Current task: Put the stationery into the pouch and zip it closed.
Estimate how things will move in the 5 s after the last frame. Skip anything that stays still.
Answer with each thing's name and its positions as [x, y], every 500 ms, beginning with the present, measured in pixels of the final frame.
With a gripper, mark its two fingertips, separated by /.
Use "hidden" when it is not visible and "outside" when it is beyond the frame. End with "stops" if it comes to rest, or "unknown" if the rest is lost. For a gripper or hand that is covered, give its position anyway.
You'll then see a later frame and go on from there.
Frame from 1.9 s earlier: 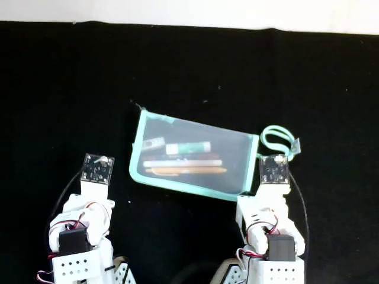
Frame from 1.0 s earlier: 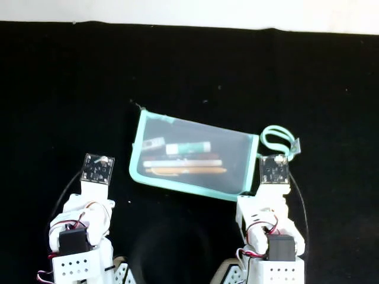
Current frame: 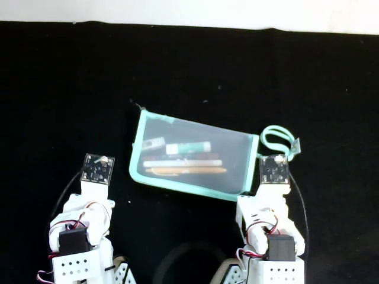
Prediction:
left gripper: [105, 200]/[98, 198] [105, 200]/[98, 198] [105, 200]/[98, 198] [108, 183]/[99, 181] [111, 166]/[100, 163] [117, 159]/[98, 154] [113, 156]/[91, 151] [132, 174]/[108, 164] [145, 187]/[118, 173] [149, 191]/[120, 176] [149, 191]/[120, 176]
right gripper: [253, 194]/[260, 194] [253, 194]/[260, 194] [253, 194]/[260, 194] [252, 182]/[258, 182] [251, 170]/[257, 170] [262, 172]/[268, 172] [272, 157]/[281, 162] [288, 139]/[302, 142] [287, 136]/[306, 138] [281, 139]/[300, 140] [280, 136]/[297, 136]

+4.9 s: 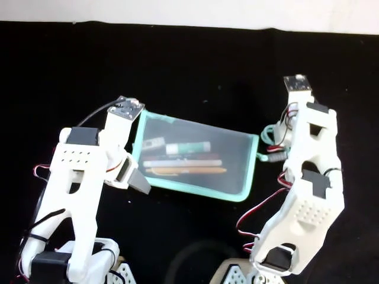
translucent mint zipper pouch: [194, 156] [194, 156] [194, 156] [194, 156] [194, 157] [195, 159] [196, 161] [191, 163] [176, 165] [155, 178] [150, 178]
left gripper: [149, 191]/[120, 176] [149, 191]/[120, 176] [149, 191]/[120, 177] [149, 193]/[121, 178] [149, 189]/[120, 174] [150, 178]/[118, 165] [150, 167]/[116, 155] [151, 147]/[112, 138] [152, 120]/[107, 115] [114, 107]/[69, 110] [93, 114]/[51, 120]
right gripper: [280, 137]/[298, 137] [281, 132]/[291, 132] [282, 129]/[287, 129] [282, 126]/[287, 126] [283, 118]/[288, 118] [287, 104]/[292, 104] [291, 90]/[297, 90] [279, 81]/[286, 80] [241, 75]/[249, 73] [165, 63]/[174, 58] [129, 65]/[137, 59]

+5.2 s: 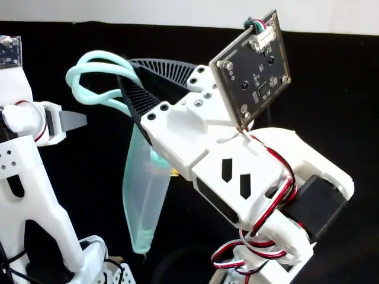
translucent mint zipper pouch: [149, 176] [185, 175] [194, 175] [158, 175] [158, 183] [149, 172] [151, 164] [148, 153] [137, 139] [142, 140] [142, 140]
left gripper: [86, 120]/[46, 126] [86, 120]/[46, 126] [86, 120]/[46, 126] [86, 120]/[46, 126] [88, 122]/[47, 127] [88, 123]/[46, 126] [84, 115]/[41, 119] [84, 107]/[36, 110] [101, 97]/[38, 96] [108, 94]/[43, 94] [101, 92]/[43, 98]
right gripper: [120, 67]/[127, 60] [201, 27]/[212, 19] [210, 16]/[221, 6] [166, 27]/[175, 21] [102, 42]/[111, 35] [83, 23]/[92, 18] [95, 9]/[104, 7] [102, 0]/[111, 0] stops

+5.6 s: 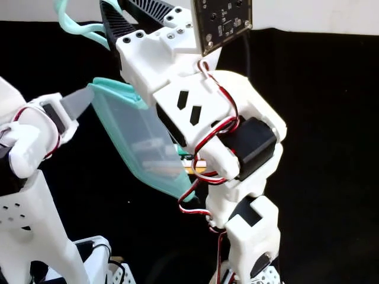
translucent mint zipper pouch: [142, 140] [144, 138] [146, 137] [146, 138] [146, 138] [147, 138] [131, 144] [127, 153] [126, 162] [126, 169] [127, 171]
left gripper: [93, 90]/[43, 103] [112, 90]/[61, 104] [130, 90]/[80, 105] [127, 90]/[80, 104] [130, 81]/[83, 101] [129, 82]/[91, 98] [100, 98]/[88, 103] [98, 109]/[92, 110] [105, 118]/[99, 117] [112, 128]/[107, 125] [121, 140]/[116, 136]
right gripper: [103, 0]/[112, 0] [103, 0]/[112, 0] [103, 1]/[112, 0] [103, 1]/[112, 0] [103, 1]/[112, 0] [103, 1]/[112, 0] [103, 1]/[111, 0] [120, 0]/[128, 0] [141, 0]/[149, 0] [155, 0]/[162, 0] [151, 0]/[158, 0]

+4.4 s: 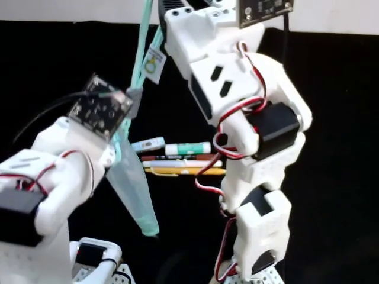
translucent mint zipper pouch: [126, 169] [126, 171] [131, 172] [135, 173] [133, 172] [125, 169] [115, 149] [99, 131] [96, 128] stops
left gripper: [110, 125]/[105, 123] [120, 137]/[114, 134] [126, 148]/[120, 144] [128, 146]/[122, 143] [126, 146]/[120, 142] [117, 137]/[111, 133] [96, 105]/[90, 103] [78, 86]/[66, 84] [61, 81]/[40, 82] [65, 70]/[36, 76] [62, 65]/[42, 73]
right gripper: [159, 0]/[166, 0] [147, 0]/[153, 0] [168, 0]/[174, 0] [182, 0]/[188, 0] [191, 9]/[197, 9] [205, 57]/[213, 56] [201, 82]/[218, 79] [200, 86]/[218, 83] stops

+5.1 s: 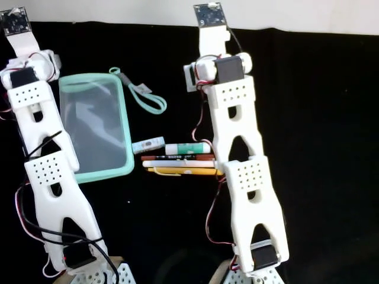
translucent mint zipper pouch: [96, 128] [96, 128] [96, 130] [101, 150] [106, 167] [108, 172] [108, 177] stops
light blue eraser: [148, 145] [148, 145] [148, 145] [150, 146] [157, 145] stops
left gripper: [60, 64]/[43, 73] [75, 75]/[59, 78] [80, 83]/[65, 82] [83, 96]/[67, 96] [101, 112]/[78, 110] [102, 117]/[78, 115] [94, 121]/[73, 119] [70, 109]/[50, 109] [60, 99]/[37, 101] [76, 121]/[43, 122] [77, 121]/[45, 122]
right gripper: [200, 86]/[218, 83] [198, 102]/[216, 99] [198, 103]/[216, 100] [198, 103]/[216, 100] [198, 103]/[216, 100] [193, 104]/[212, 101] [186, 106]/[205, 102] [185, 106]/[203, 102] [185, 106]/[203, 102] [174, 110]/[192, 104] [162, 114]/[179, 107]

